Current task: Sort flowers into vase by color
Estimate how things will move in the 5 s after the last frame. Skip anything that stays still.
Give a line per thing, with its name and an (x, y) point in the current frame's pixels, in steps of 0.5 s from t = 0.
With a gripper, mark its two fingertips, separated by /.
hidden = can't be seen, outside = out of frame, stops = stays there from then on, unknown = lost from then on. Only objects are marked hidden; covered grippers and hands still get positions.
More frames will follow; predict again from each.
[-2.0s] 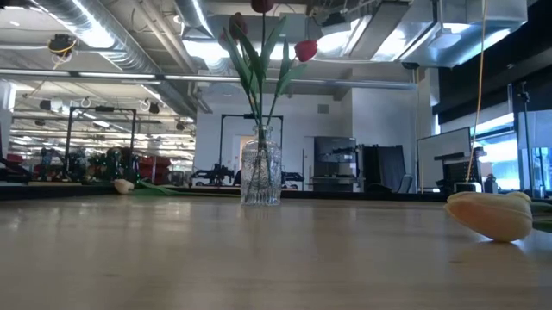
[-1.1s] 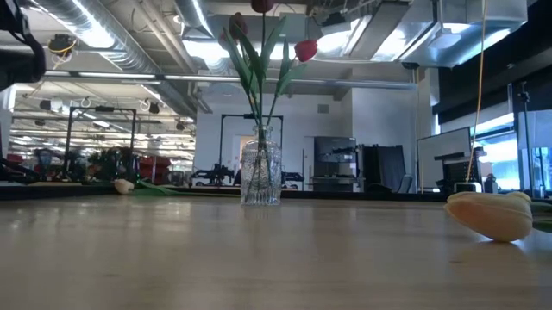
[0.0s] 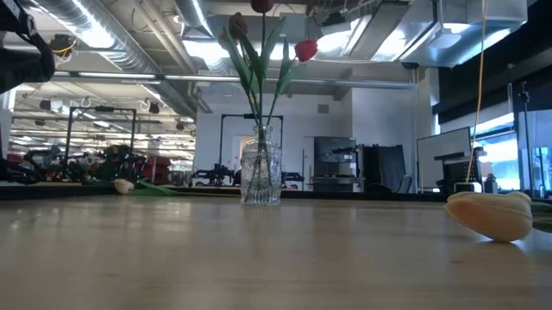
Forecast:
pale yellow tulip: (531, 204) (531, 204) (531, 204) (529, 204) (524, 204) (473, 158) hidden hidden hidden hidden hidden
robot's right gripper: outside outside (351, 15)/(369, 39) (467, 144)/(506, 135) (496, 218)/(530, 216) (457, 173)/(460, 174) outside outside outside outside outside

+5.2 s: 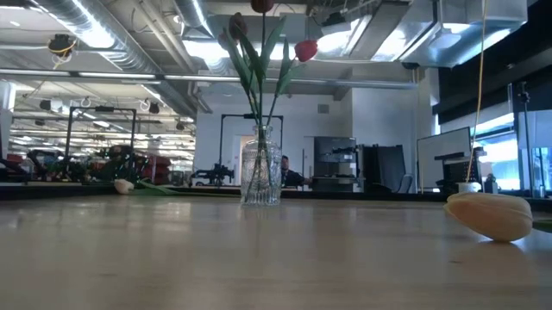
peach tulip: (497, 217) (497, 217) (497, 217) (497, 217) (497, 217) (497, 217) (497, 217) (497, 217) (467, 177) (412, 100) hidden
robot's right gripper: outside outside outside outside outside outside outside/(318, 16) (532, 170)/(507, 179) (546, 264)/(531, 256) (320, 45)/(320, 46) outside

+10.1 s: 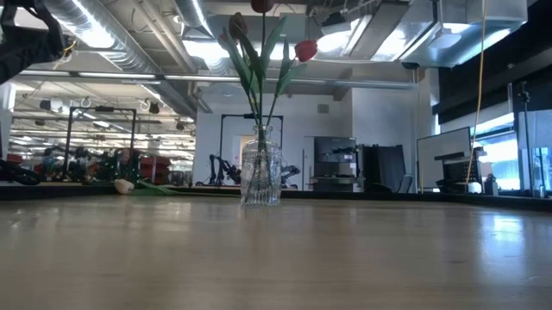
robot's left gripper: outside outside outside outside outside outside (159, 54)/(173, 38) (159, 119)/(173, 110) (152, 172)/(163, 166) (136, 193)/(145, 187) (136, 194)/(138, 192)
robot's right gripper: outside outside outside outside outside outside outside outside outside (316, 18)/(329, 29) (320, 27)/(333, 37)

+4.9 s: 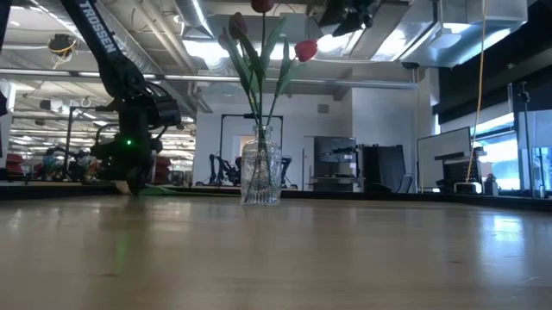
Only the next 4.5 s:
cream tulip: (155, 189) (156, 189) (157, 190) (157, 190) (172, 191) (177, 192) (177, 192) (177, 192) (176, 192) (172, 147)
robot's left gripper: (136, 194)/(139, 190) (161, 188)/(161, 188) (190, 167)/(190, 167) (182, 197)/(182, 197) (190, 197)/(190, 197) (190, 197)/(190, 197) (194, 192)/(198, 191) (186, 191)/(196, 186) (181, 200)/(182, 199) (184, 171)/(185, 171)
robot's right gripper: (319, 25)/(332, 36) (322, 27)/(334, 37) (327, 27)/(339, 37) (331, 27)/(343, 39) (333, 27)/(343, 42) (331, 21)/(339, 37) (331, 20)/(339, 37) (322, 5)/(328, 25) (322, 8)/(331, 28) outside/(336, 11)

